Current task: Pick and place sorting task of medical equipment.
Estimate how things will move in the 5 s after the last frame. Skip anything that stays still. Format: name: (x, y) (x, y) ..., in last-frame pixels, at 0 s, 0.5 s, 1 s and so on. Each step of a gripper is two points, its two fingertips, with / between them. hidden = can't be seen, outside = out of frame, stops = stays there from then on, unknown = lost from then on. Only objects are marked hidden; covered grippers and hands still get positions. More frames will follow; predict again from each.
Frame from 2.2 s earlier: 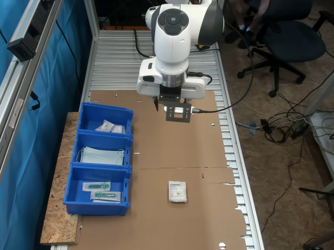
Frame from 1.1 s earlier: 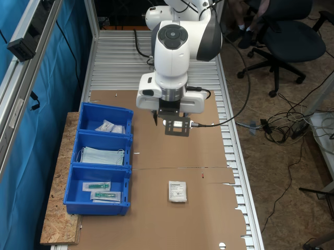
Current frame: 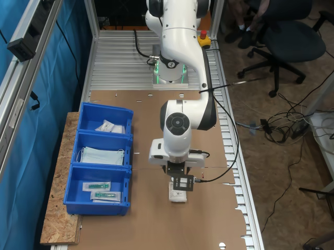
gripper: (165, 171)/(185, 173) (170, 180)/(190, 182) (168, 188)/(188, 190) (165, 192)/(185, 194) (165, 193)/(184, 195) (165, 193)/(184, 195) (165, 193)/(184, 195) (168, 194)/(182, 195) (173, 193)/(176, 193) (167, 171)/(170, 171) (142, 141)/(145, 141)

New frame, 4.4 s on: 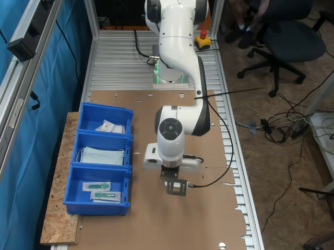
white gauze packet: hidden hidden (107, 122) (91, 112) (94, 113) (97, 116) (100, 119) (105, 124) stops
gripper: (169, 177)/(172, 177) (149, 145)/(152, 146) (111, 125)/(114, 126) (97, 112)/(99, 114) (100, 112)/(102, 113) (102, 112)/(104, 113) (102, 112)/(104, 113) (101, 110)/(106, 115) (103, 115)/(117, 124) (132, 125)/(152, 130) (158, 117)/(182, 119)

